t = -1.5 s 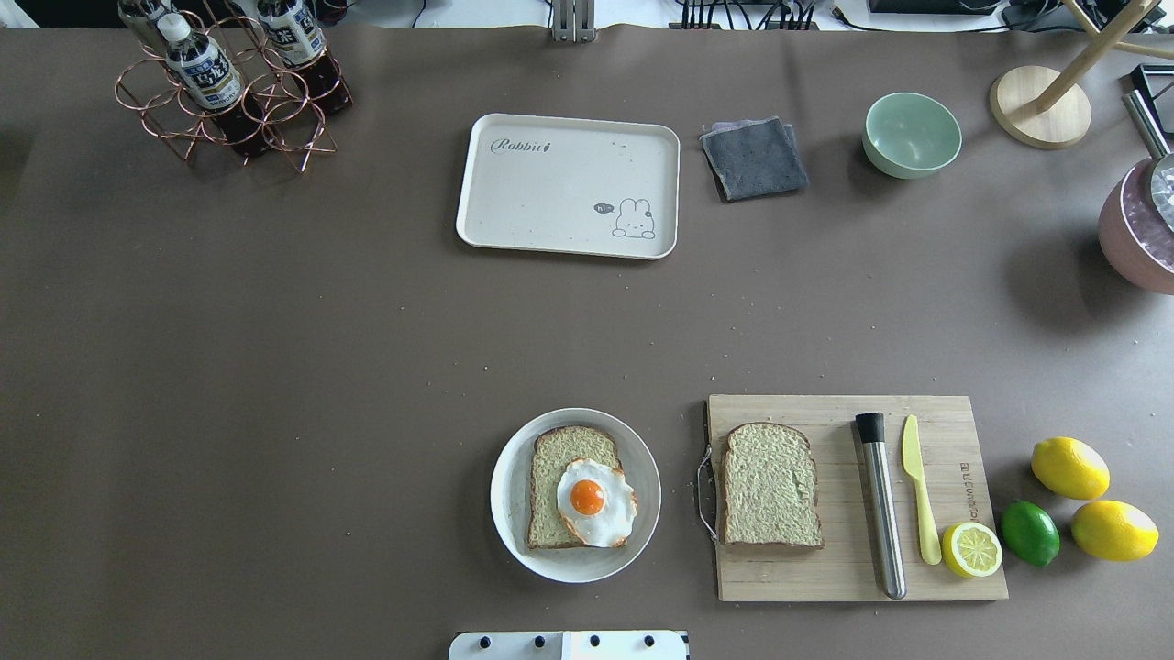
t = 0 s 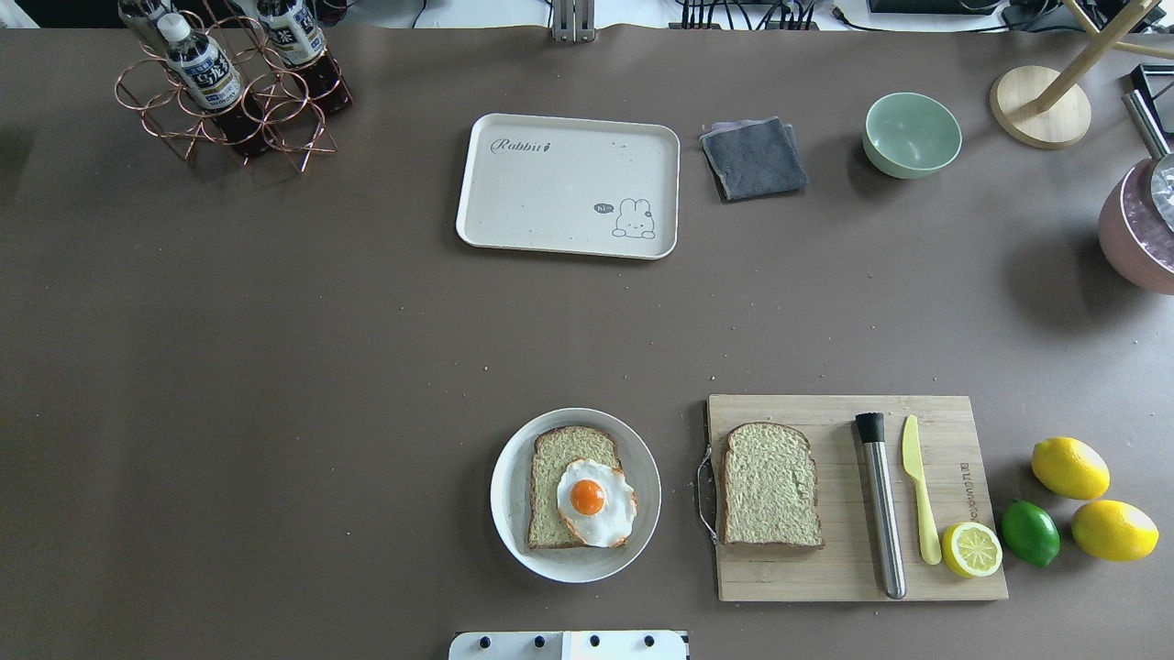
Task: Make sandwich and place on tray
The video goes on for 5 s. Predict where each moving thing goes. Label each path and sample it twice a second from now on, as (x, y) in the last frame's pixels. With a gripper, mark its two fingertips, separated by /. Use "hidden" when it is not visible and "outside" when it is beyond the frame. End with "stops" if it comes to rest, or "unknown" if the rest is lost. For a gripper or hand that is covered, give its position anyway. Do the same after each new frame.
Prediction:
robot's left gripper: outside outside outside outside outside (11, 141)/(65, 162) (133, 201)/(190, 205) (288, 281)/(348, 275) (401, 357)/(461, 350) (444, 406)/(506, 401) (447, 408)/(508, 403)
robot's right gripper: outside outside outside outside outside outside outside (1122, 301)/outside (1000, 356)/(1069, 369) (910, 448)/(980, 455) (847, 514)/(905, 520)

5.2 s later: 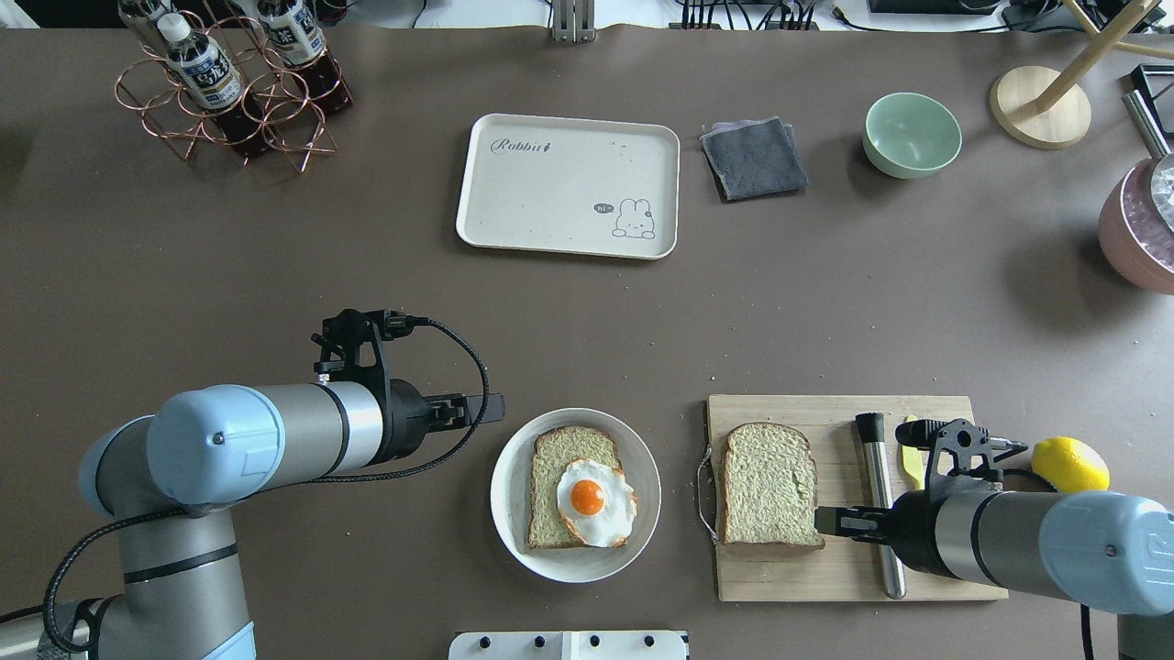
plain bread slice: (770, 486) (770, 486) (770, 486) (762, 481) (747, 468) (707, 453) (623, 467) (571, 490) stops
robot's right gripper: (825, 518)/(869, 523) (799, 520)/(840, 525) (799, 528)/(834, 531) (810, 529)/(813, 529) (801, 507)/(804, 508) (748, 492)/(751, 493) (657, 510)/(659, 510) (614, 527)/(616, 526) (613, 522)/(615, 522) (620, 517)/(626, 516) (624, 487)/(678, 483)

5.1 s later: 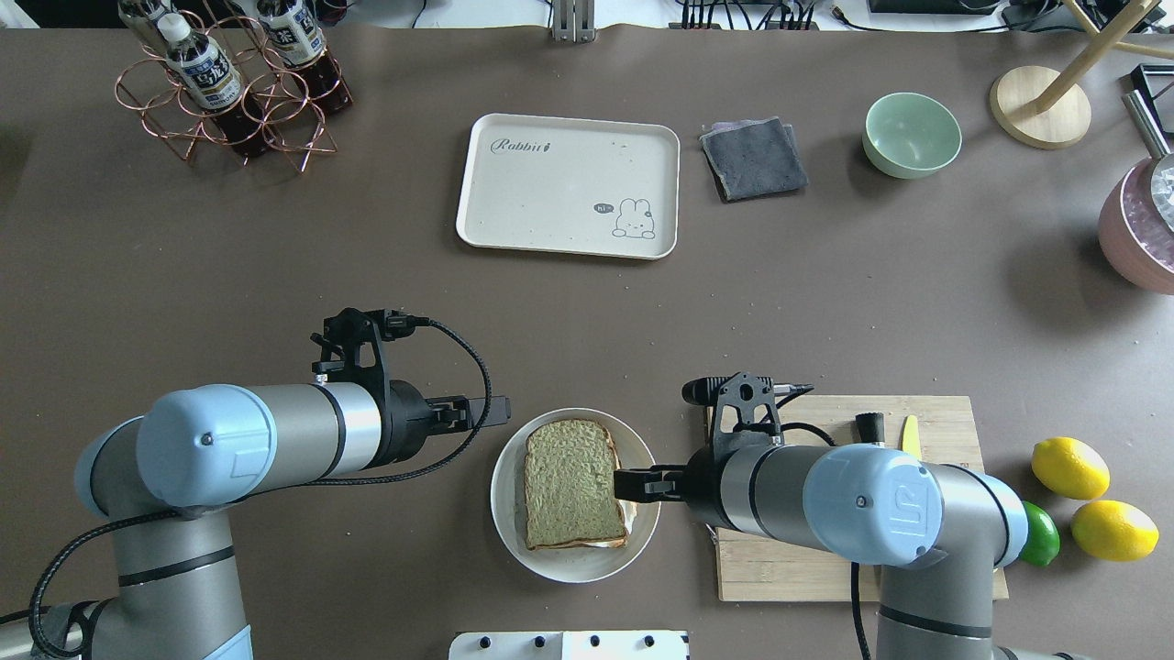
plain bread slice: (572, 484) (572, 484) (572, 484) (572, 484) (572, 484) (572, 484) (572, 484) (575, 464) (579, 436) (582, 409) (578, 333)
round white plate: (576, 495) (576, 495) (576, 495) (576, 495) (576, 495) (576, 495) (576, 495) (579, 472) (583, 440) (588, 408) (582, 334)
bread slice with egg topping: (576, 488) (576, 488) (576, 488) (576, 488) (576, 488) (576, 488) (576, 488) (579, 466) (582, 437) (586, 407) (581, 334)
fried egg: (596, 502) (596, 502) (596, 502) (596, 502) (596, 502) (596, 502) (596, 502) (599, 481) (603, 453) (606, 424) (600, 350)
robot's left gripper: (451, 409)/(513, 405) (452, 415)/(514, 411) (461, 440)/(522, 439) (459, 445)/(521, 444) (457, 455)/(518, 454) (473, 481)/(522, 483) (493, 492)/(520, 493) (507, 491)/(520, 492) (516, 475)/(518, 475) (517, 413)/(519, 413) (511, 319)/(512, 319)
robot's right gripper: (633, 472)/(693, 469) (760, 339)/(830, 342) (957, 239)/(1035, 224) outside outside outside outside outside outside outside outside

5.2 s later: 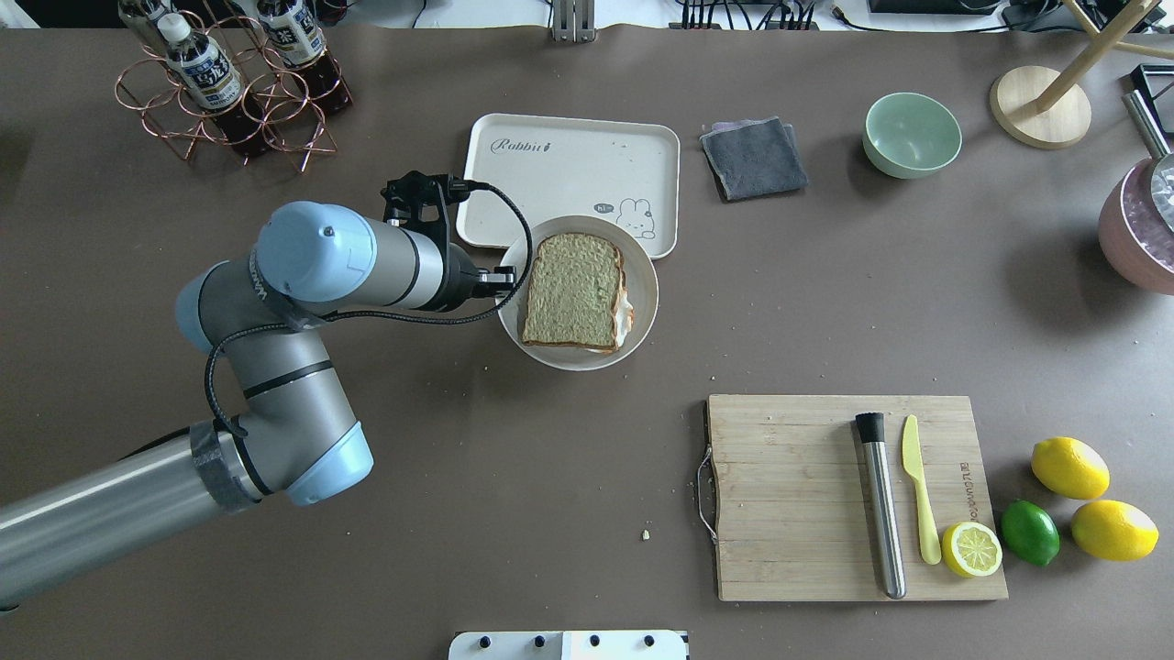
plain bread slice: (574, 292) (561, 169) (568, 154) (580, 170) (570, 169) stops
round white plate: (578, 293) (565, 171) (569, 156) (581, 174) stops
bread slice with egg topping: (578, 293) (565, 173) (571, 158) (581, 176) stops
fried egg: (596, 310) (581, 188) (585, 174) (596, 191) stops
robot's left gripper: (506, 269)/(507, 269) (500, 165)/(502, 165) (510, 155)/(512, 155) (521, 170)/(523, 170) (478, 139)/(521, 140) (377, 150)/(436, 149) (212, 166)/(269, 172) (46, 152)/(98, 168) outside outside outside

